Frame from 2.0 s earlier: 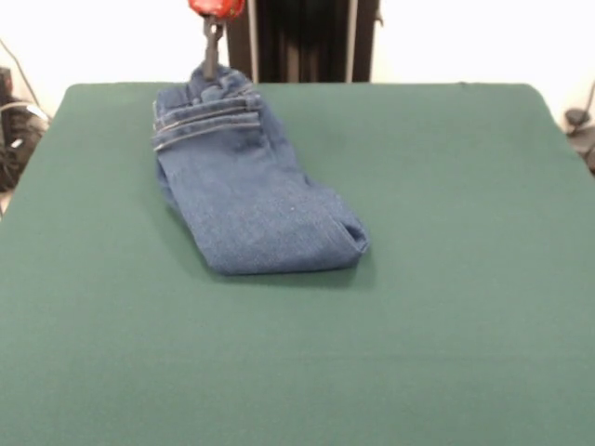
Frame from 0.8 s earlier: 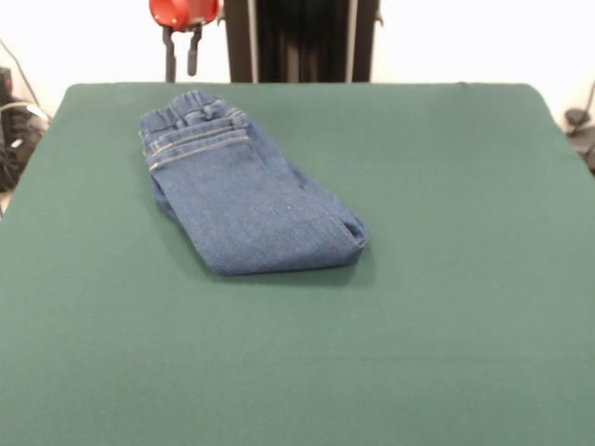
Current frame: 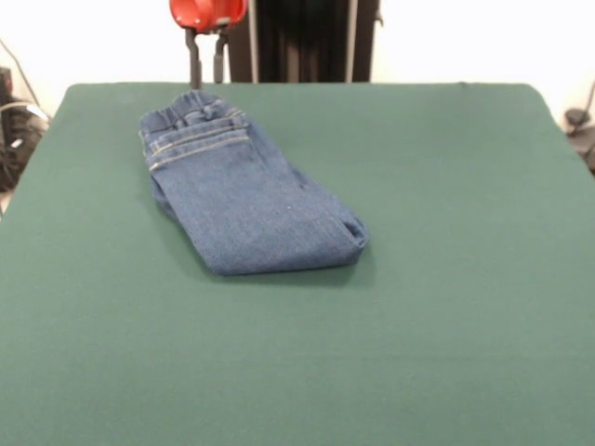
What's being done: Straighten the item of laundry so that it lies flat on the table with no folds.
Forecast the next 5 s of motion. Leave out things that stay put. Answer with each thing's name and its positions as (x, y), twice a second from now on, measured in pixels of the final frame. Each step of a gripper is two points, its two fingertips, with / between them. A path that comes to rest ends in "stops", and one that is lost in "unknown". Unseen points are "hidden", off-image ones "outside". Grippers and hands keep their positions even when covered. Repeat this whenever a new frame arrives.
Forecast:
gripper: (220, 83)/(203, 88) (242, 91)/(228, 96) (265, 96)/(252, 102) (273, 94)/(261, 102) (278, 89)/(264, 98) (270, 90)/(255, 99) (272, 92)/(257, 101) (266, 93)/(250, 101) (247, 92)/(229, 101) (253, 102)/(236, 113) (266, 117)/(249, 128)

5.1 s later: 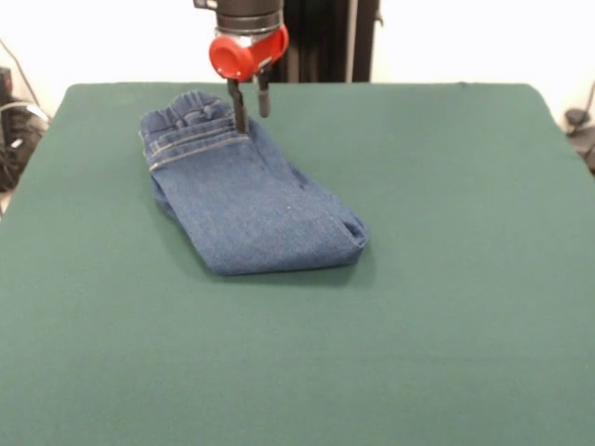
gripper: (266, 116)/(249, 128) (266, 124)/(249, 137) (264, 127)/(246, 141) (259, 124)/(240, 138) (256, 127)/(237, 141) (245, 131)/(227, 145) (239, 135)/(219, 148) (242, 136)/(222, 149) (243, 143)/(242, 144) (244, 143)/(243, 144) (247, 141)/(246, 142)

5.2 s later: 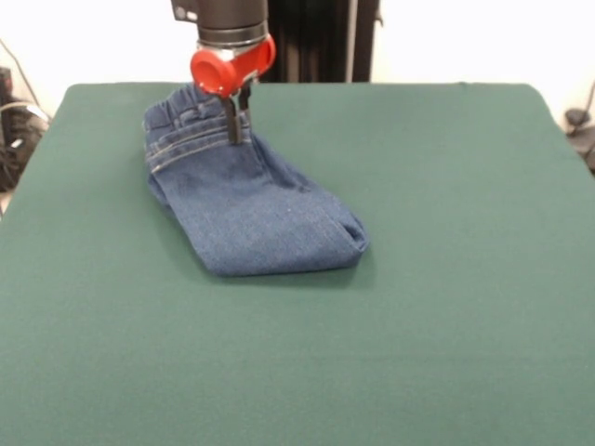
gripper: (246, 138)/(245, 139) (245, 135)/(244, 135) (246, 133)/(245, 133) (253, 130)/(244, 136) (267, 127)/(249, 140) (268, 127)/(250, 140) (265, 128)/(247, 140) (259, 128)/(240, 141) (252, 130)/(235, 143) (249, 141)/(235, 154) (244, 148)/(238, 153)

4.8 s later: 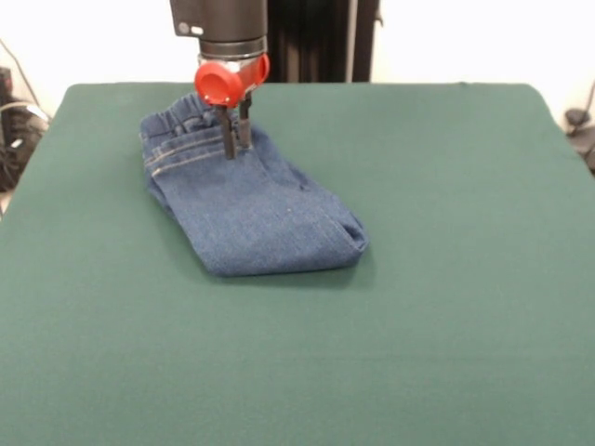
gripper: (249, 144)/(235, 157) (240, 149)/(240, 149) (239, 146)/(233, 151) (241, 142)/(227, 154) (242, 145)/(229, 157) (248, 160)/(237, 171) (246, 163)/(234, 172) (241, 167)/(241, 167) (239, 168)/(238, 169) (239, 168)/(225, 176) (238, 168)/(225, 176)

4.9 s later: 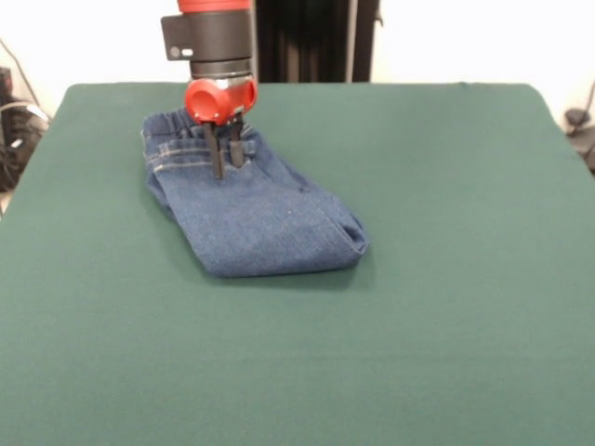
gripper: (239, 168)/(225, 176) (237, 170)/(222, 178) (236, 170)/(217, 179) (234, 170)/(212, 180) (233, 171)/(208, 182) (225, 173)/(222, 174) stops

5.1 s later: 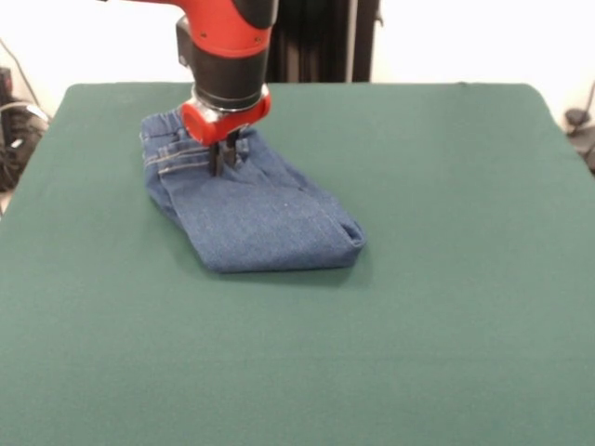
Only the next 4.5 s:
blue denim jeans: (243, 195) (242, 193) (239, 189) (232, 183) (230, 180) (223, 168) (230, 160) (238, 152) (246, 140) (246, 134)
gripper: (226, 170)/(224, 171) (219, 157)/(218, 157) (206, 140)/(206, 141) (196, 135)/(195, 136) (195, 133)/(194, 134) (197, 110)/(196, 110) (222, 93)/(222, 93) (253, 88)/(252, 89) (263, 66)/(263, 67) (247, 60)/(246, 61)

